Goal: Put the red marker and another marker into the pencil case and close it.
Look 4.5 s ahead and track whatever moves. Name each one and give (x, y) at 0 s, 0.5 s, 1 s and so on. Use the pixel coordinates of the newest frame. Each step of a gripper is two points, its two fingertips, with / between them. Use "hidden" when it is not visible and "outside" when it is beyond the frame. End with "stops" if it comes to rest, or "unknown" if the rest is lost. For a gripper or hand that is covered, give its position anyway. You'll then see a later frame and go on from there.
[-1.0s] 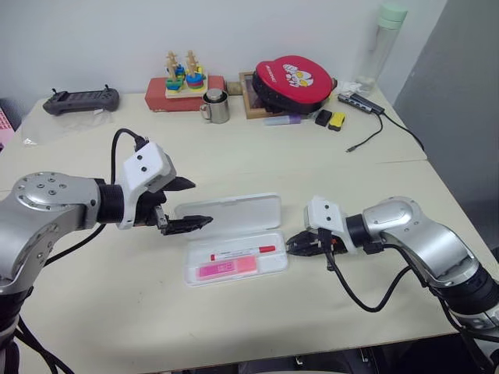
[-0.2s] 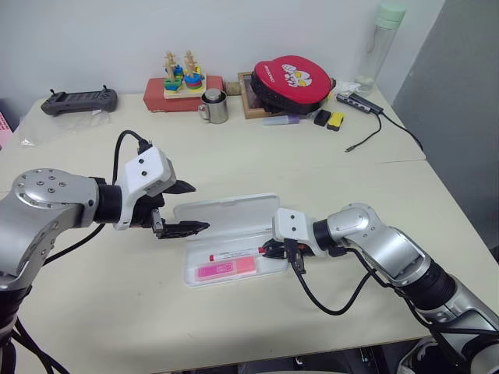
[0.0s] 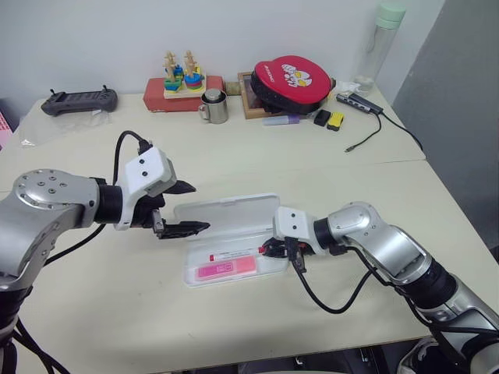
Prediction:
translucent white pencil case: (232, 240) (232, 240) (232, 240) (232, 240) (232, 240) (233, 245) (232, 256) (233, 258) stops
small black eraser: (271, 252) (267, 264) (267, 264) (267, 264) (267, 264) (267, 264) (267, 264) hidden hidden hidden
left gripper: (196, 189)/(210, 225) (197, 191)/(211, 226) (194, 189)/(210, 223) (172, 192)/(193, 224) (164, 203)/(186, 235) (155, 214)/(178, 245) (157, 210)/(180, 239) (158, 206)/(181, 237) (168, 215)/(191, 242) (139, 234)/(173, 245)
right gripper: (262, 245)/(262, 255) (260, 236)/(257, 266) (272, 215)/(272, 253) (300, 207)/(299, 221) (279, 193)/(279, 196) (253, 196)/(253, 199) (253, 231)/(253, 235) (242, 250)/(242, 253) (249, 230)/(250, 233) (298, 197)/(299, 199)

